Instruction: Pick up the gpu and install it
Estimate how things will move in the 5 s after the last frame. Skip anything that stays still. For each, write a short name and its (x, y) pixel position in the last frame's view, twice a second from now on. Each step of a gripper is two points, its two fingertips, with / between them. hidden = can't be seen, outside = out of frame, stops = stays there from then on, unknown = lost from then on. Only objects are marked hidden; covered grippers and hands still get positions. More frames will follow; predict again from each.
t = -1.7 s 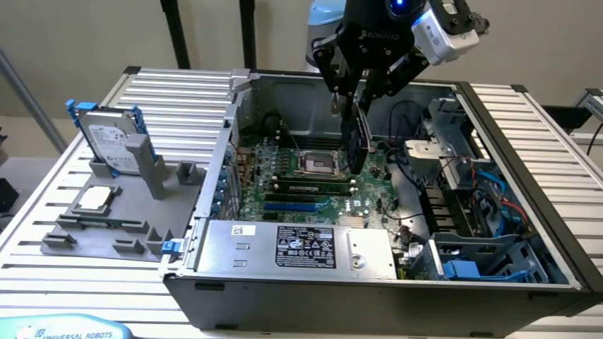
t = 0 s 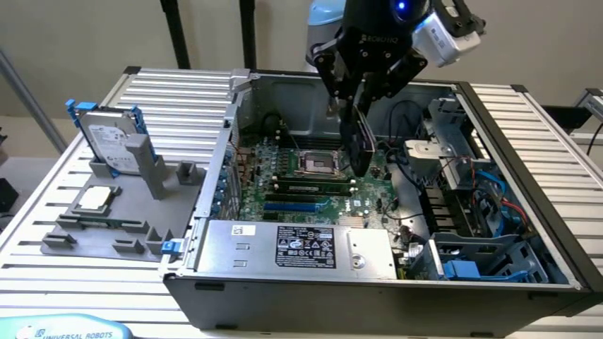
graphics card: (353, 135) (354, 137) (354, 139) (354, 141) (354, 143) (353, 145) (352, 146) (351, 148) stops
gripper: (358, 120)/(346, 120) (357, 122)/(345, 123) (356, 125)/(345, 126) (356, 128)/(345, 130) (355, 130)/(345, 134) (354, 134)/(345, 137) (354, 137)/(345, 141) (354, 139)/(346, 145) (354, 142)/(347, 147) (353, 144)/(348, 150) (352, 146)/(348, 152)

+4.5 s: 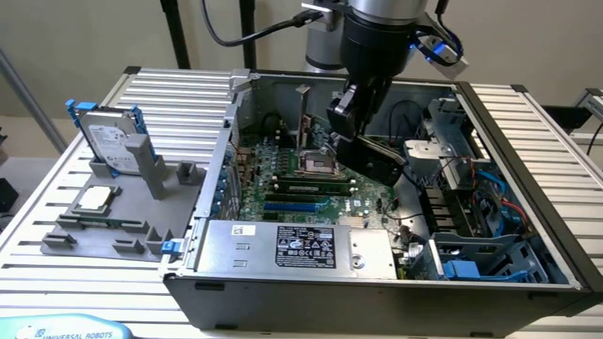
graphics card: (351, 151) (350, 152) (349, 153) (349, 154) (345, 156) (342, 157) (338, 159) (331, 163) (323, 167) (315, 171) (309, 174)
gripper: (353, 144)/(348, 150) (352, 146)/(348, 152) (351, 147)/(348, 154) (350, 149)/(348, 156) (349, 151)/(348, 158) (347, 152)/(347, 160) (340, 155)/(339, 163) (332, 159)/(331, 167) (323, 163)/(322, 171) (315, 167)/(315, 175) (310, 169)/(309, 177)

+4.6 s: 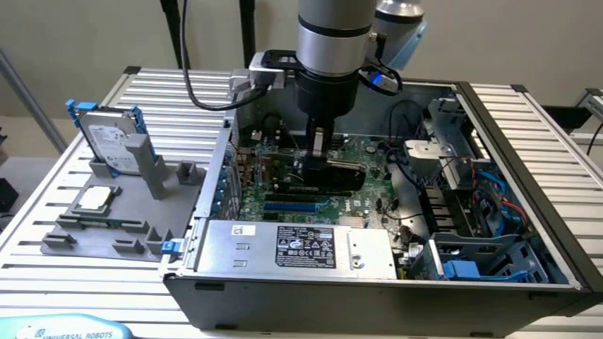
graphics card: (313, 172) (308, 174) (304, 176) (299, 178) (295, 180) (293, 182) (290, 184) stops
gripper: (314, 167)/(313, 175) (309, 170)/(308, 178) (306, 172)/(305, 180) (301, 174)/(300, 183) (295, 177)/(294, 186) (294, 180)/(293, 188) (291, 181)/(291, 189) stops

